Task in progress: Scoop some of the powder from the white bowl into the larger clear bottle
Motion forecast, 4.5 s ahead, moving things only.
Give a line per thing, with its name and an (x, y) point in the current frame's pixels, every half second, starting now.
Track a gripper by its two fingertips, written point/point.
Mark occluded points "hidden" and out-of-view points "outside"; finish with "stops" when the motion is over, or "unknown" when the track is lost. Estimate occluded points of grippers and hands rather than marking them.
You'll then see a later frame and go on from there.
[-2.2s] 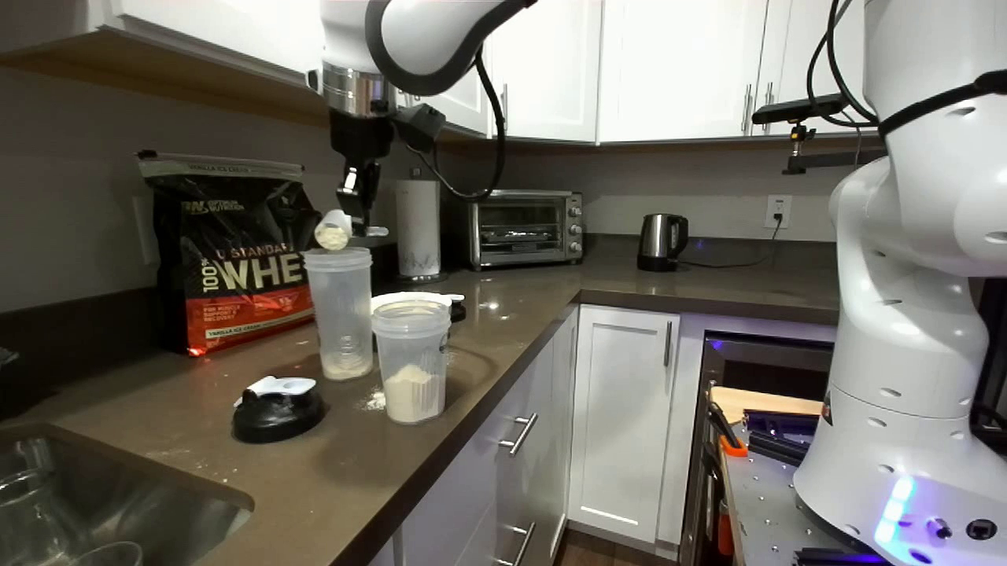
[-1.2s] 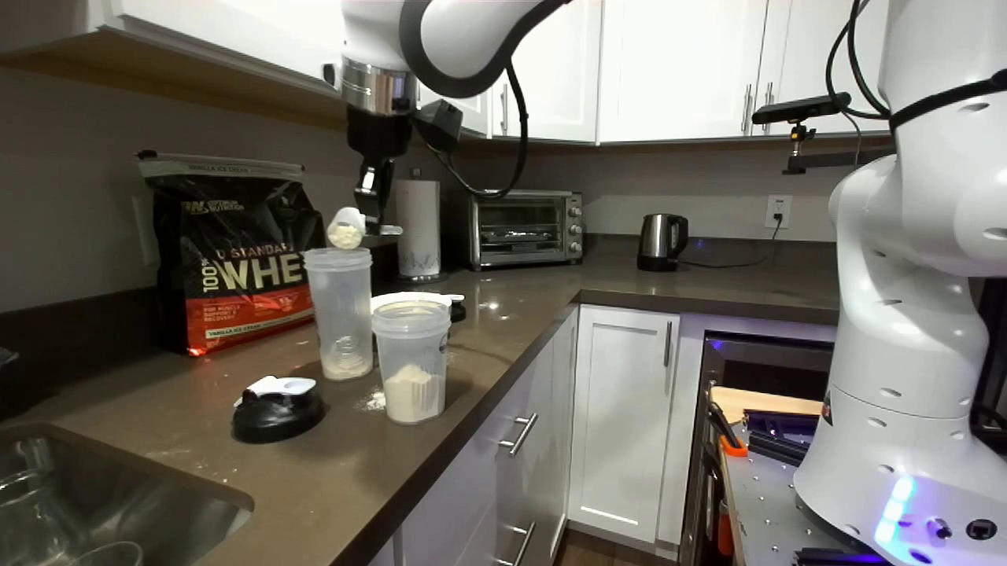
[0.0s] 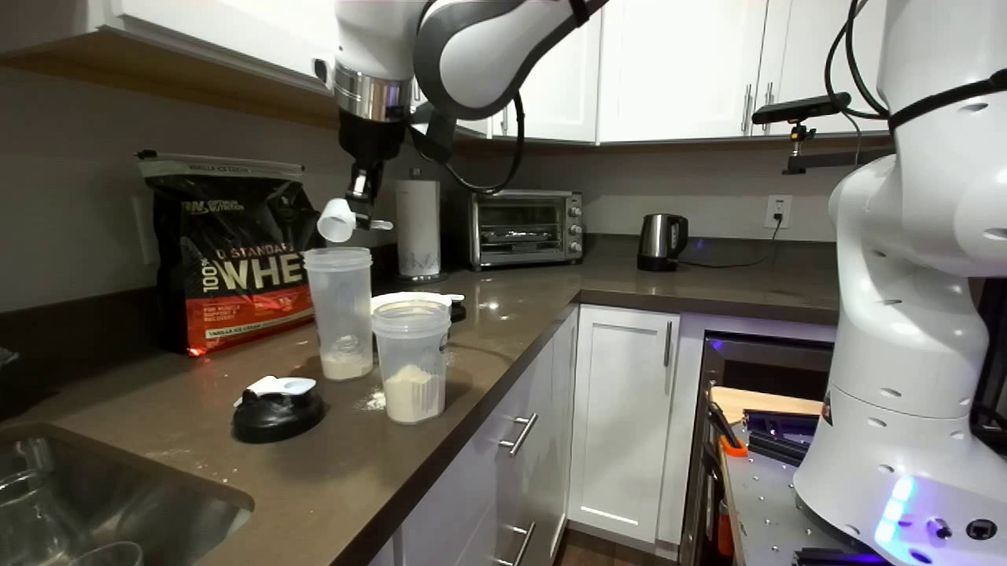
small translucent plastic scoop: (346, 222) (353, 222) (360, 222) (387, 236) (414, 263) (421, 285) (430, 294) stops
gripper: (364, 224)/(363, 227) (367, 226)/(366, 228) (379, 225)/(378, 228) (407, 237)/(405, 239) (430, 263)/(429, 265) (435, 283)/(434, 285) (444, 293)/(443, 295) (452, 290)/(444, 299) (448, 266)/(428, 284) (448, 250)/(425, 267)

